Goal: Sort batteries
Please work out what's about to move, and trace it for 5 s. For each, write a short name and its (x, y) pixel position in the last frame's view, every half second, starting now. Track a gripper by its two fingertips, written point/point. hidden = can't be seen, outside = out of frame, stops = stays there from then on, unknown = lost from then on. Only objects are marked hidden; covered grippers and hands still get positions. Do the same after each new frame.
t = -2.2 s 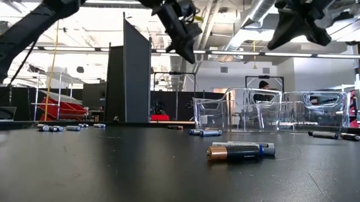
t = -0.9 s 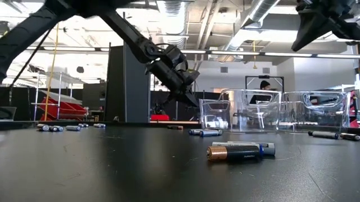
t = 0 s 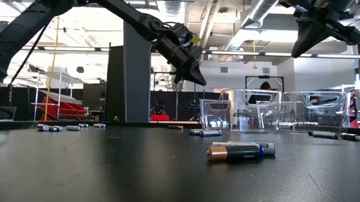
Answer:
clear plastic bin: (240, 111) (240, 111) (239, 111) (238, 111) (236, 111) (231, 112) stops
left gripper: (206, 86)/(204, 84) (203, 97)/(201, 95) (200, 99)/(199, 97) (200, 99)/(198, 97) (201, 101)/(200, 99) (199, 94)/(197, 92) (184, 68)/(183, 67) (161, 71)/(159, 70) (144, 71)/(142, 70) (147, 71)/(145, 70) (148, 73)/(146, 72)
right gripper: (292, 56)/(295, 58) (291, 55)/(294, 57) (289, 54)/(292, 57) (289, 54)/(292, 57) (290, 54)/(293, 57) (291, 55)/(294, 57) (293, 56)/(296, 58) (323, 45)/(327, 48) (343, 67)/(348, 69) (331, 92)/(335, 92) (323, 103)/(327, 103)

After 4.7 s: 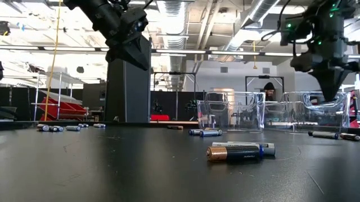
left gripper: (148, 71)/(146, 70) (148, 74)/(146, 74) (151, 79)/(149, 79) (160, 101)/(158, 96) (171, 112)/(169, 107) (173, 120)/(176, 117) (172, 122)/(174, 119) stops
right gripper: (327, 102)/(330, 102) (321, 103)/(325, 103) (317, 78)/(321, 80) (307, 76)/(311, 78) (295, 78)/(299, 80) (284, 75)/(287, 77) (283, 75)/(286, 77) (280, 71)/(284, 74) (274, 58)/(277, 60) (278, 54)/(282, 57) (283, 50)/(286, 53)

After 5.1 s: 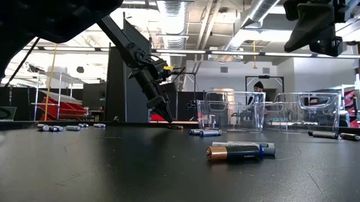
black and copper battery: (174, 127) (174, 127) (174, 127) (174, 127) (174, 127) (174, 127) (174, 127) (172, 127) (170, 127) (169, 127) (166, 127)
right gripper: (284, 49)/(287, 52) (289, 49)/(292, 53) (287, 54)/(290, 57) (277, 60)/(280, 63) (271, 64)/(274, 67) (269, 65)/(271, 68) (268, 65)/(271, 68) (268, 65)/(271, 68) (268, 65)/(271, 68) (267, 65)/(270, 68) (265, 63)/(268, 66)

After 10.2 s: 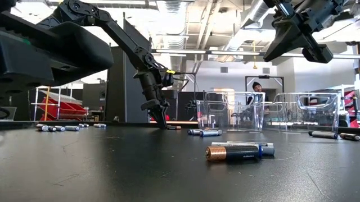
black and copper battery: (166, 127) (159, 116) (174, 90) (203, 69) (220, 94) (220, 112) (220, 125) (224, 127) (227, 127) (230, 128) (233, 128)
left gripper: (163, 129)/(166, 127) (157, 118)/(159, 116) (172, 91)/(175, 90) (202, 72)/(204, 70) (220, 96)/(222, 94) (218, 112)/(221, 110) (217, 112)/(223, 110) (208, 89)/(213, 86) (180, 97)/(183, 95) (164, 102)/(165, 98) (166, 113)/(169, 109)

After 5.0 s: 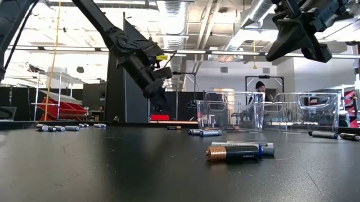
black and copper battery: (174, 128) (174, 128) (175, 128) (175, 128) (174, 127) (170, 112) (186, 86) (217, 79) (221, 102) (223, 127) (224, 127)
left gripper: (166, 113)/(169, 109) (167, 128)/(169, 125) (171, 130)/(174, 127) (173, 130)/(175, 128) (171, 129)/(174, 127) (168, 114)/(171, 112) (184, 87)/(187, 86) (215, 81)/(218, 79) (219, 103)/(222, 101) (218, 103)/(224, 101) (218, 94)/(223, 92)

